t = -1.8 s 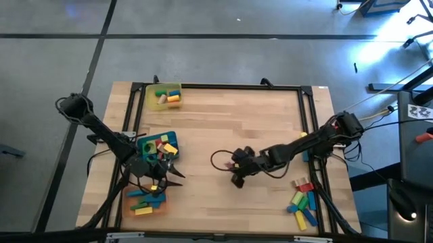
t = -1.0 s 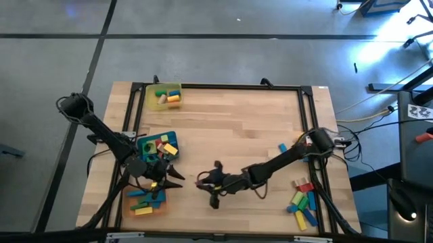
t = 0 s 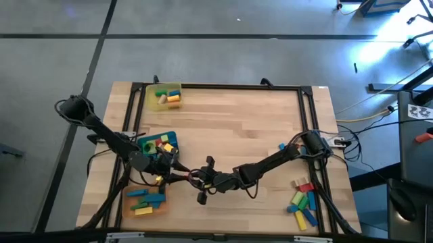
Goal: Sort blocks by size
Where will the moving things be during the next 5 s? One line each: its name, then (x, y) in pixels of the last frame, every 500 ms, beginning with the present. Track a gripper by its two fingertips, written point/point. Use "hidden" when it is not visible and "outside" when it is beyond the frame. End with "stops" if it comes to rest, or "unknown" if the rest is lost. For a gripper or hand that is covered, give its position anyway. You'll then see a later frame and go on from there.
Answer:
pink rectangular block: (186, 175) (185, 175) (166, 181) (148, 198) (156, 205) (158, 207) stops
robot's left gripper: (191, 172)/(190, 178) (191, 175)/(190, 177) (171, 181)/(170, 183) (148, 199)/(148, 201) (157, 205)/(157, 207) (160, 201)/(158, 210) (162, 193)/(158, 201) (171, 190)/(167, 198) (178, 180)/(175, 189) stops
robot's right gripper: (186, 178)/(187, 175) (185, 181)/(186, 176) (186, 194)/(187, 182) (186, 194)/(187, 182) (186, 194)/(187, 182) (187, 194)/(188, 182) (189, 190)/(191, 178) (225, 162)/(232, 153) (265, 149)/(274, 142) (279, 151)/(288, 145) (280, 150)/(287, 146)

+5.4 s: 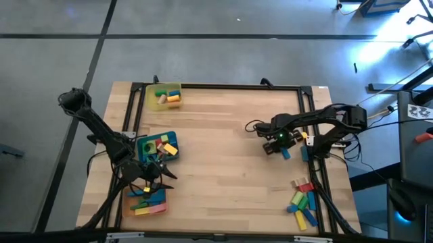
blue rectangular block: (284, 151) (279, 155) (246, 162) (219, 166) (210, 168) (200, 170) (191, 171) (177, 178) (163, 185) (150, 192) (154, 191)
robot's left gripper: (177, 180)/(174, 188) (177, 180)/(174, 188) (178, 180)/(175, 188) (181, 176)/(178, 185) (191, 167)/(189, 178) (195, 170)/(193, 182) (197, 170)/(196, 179) (196, 174)/(196, 179) (173, 181)/(173, 185) (149, 194)/(148, 198) (151, 190)/(151, 195)
robot's right gripper: (279, 154)/(286, 151) (277, 155)/(280, 154) (244, 162)/(247, 160) (217, 167)/(219, 163) (198, 171)/(199, 166) (192, 171)/(194, 166) (189, 176)/(190, 170) (189, 179)/(190, 171) (191, 193)/(190, 178) stops

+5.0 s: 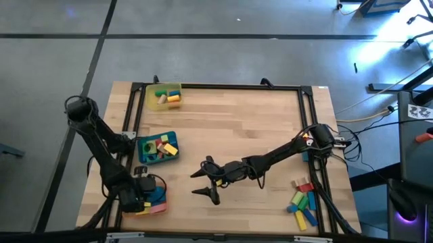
robot's left gripper: (151, 190)/(151, 195) (148, 190)/(146, 199) (167, 176)/(165, 187) (188, 172)/(186, 181) (191, 164)/(189, 173) stops
robot's right gripper: (192, 192)/(191, 177) (191, 191)/(191, 177) (191, 189)/(191, 175) (207, 177)/(209, 163) (261, 145)/(271, 136) (278, 150)/(284, 146) (293, 149)/(293, 149) (304, 152)/(304, 152) (304, 155)/(304, 155) (307, 157)/(307, 157) (303, 157)/(303, 157)

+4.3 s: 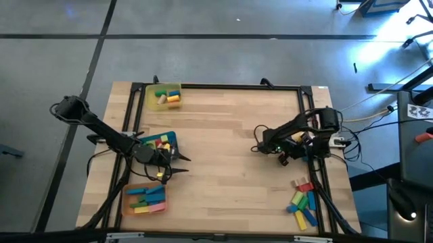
teal rectangular block: (305, 154) hidden hidden hidden hidden hidden hidden hidden hidden (229, 163) (205, 173)
robot's left gripper: (191, 162)/(190, 170) (191, 162)/(190, 170) (191, 162)/(190, 170) (191, 162)/(190, 170) (191, 163)/(189, 172) (191, 163)/(189, 172) (191, 163)/(189, 172) (191, 163)/(189, 172) (191, 164)/(189, 173) (186, 176)/(183, 185) (184, 177)/(181, 185)
robot's right gripper: (307, 155)/(307, 155) (304, 157)/(304, 157) (288, 155)/(288, 155) (280, 155)/(282, 152) (276, 153)/(282, 148) (271, 154)/(278, 149) (270, 154)/(276, 149) (271, 155)/(274, 152) (257, 157)/(260, 154) (231, 165)/(233, 161) (204, 177)/(206, 172)

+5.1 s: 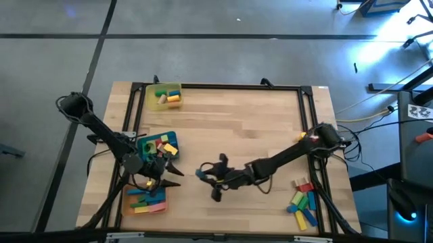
teal rectangular block: (201, 175) (193, 176) (185, 177) (182, 178) (150, 185) hidden hidden (139, 209) stops
robot's left gripper: (184, 177)/(181, 185) (186, 173)/(184, 182) (186, 174)/(184, 181) (184, 177)/(183, 181) (160, 186)/(159, 191) (139, 201)/(139, 205) (142, 201)/(141, 207) (147, 197)/(145, 205) (168, 188)/(164, 197) (176, 184)/(172, 192) (176, 184)/(172, 192)
robot's right gripper: (201, 178)/(202, 173) (185, 181)/(186, 176) (182, 180)/(183, 175) (182, 187)/(184, 178) (187, 198)/(189, 185) (187, 197)/(189, 184) (188, 197)/(190, 184) (191, 196)/(193, 184) (228, 185)/(233, 174) (264, 207)/(273, 199) (287, 231)/(299, 228)

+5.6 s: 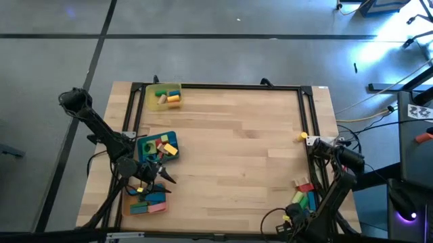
yellow rectangular block: hidden hidden hidden hidden hidden (223, 194) (201, 180) (192, 175) (188, 172) (181, 173) (160, 179)
robot's left gripper: (176, 184)/(172, 192) (176, 184)/(172, 192) (176, 184)/(172, 192) (176, 184)/(172, 192) (177, 184)/(173, 192) (180, 180)/(177, 187) (186, 170)/(182, 182) (193, 168)/(189, 180) (194, 172)/(192, 178) (189, 175)/(188, 180) (159, 184)/(157, 189)
robot's right gripper: (293, 229)/(305, 226) (293, 225)/(305, 222) (293, 228)/(301, 226) (294, 231)/(299, 230) (259, 222)/(263, 219) (222, 195)/(225, 191) (200, 184)/(202, 179) (190, 177)/(192, 172) (188, 177)/(190, 172) (186, 184)/(189, 173) (186, 186)/(190, 173)

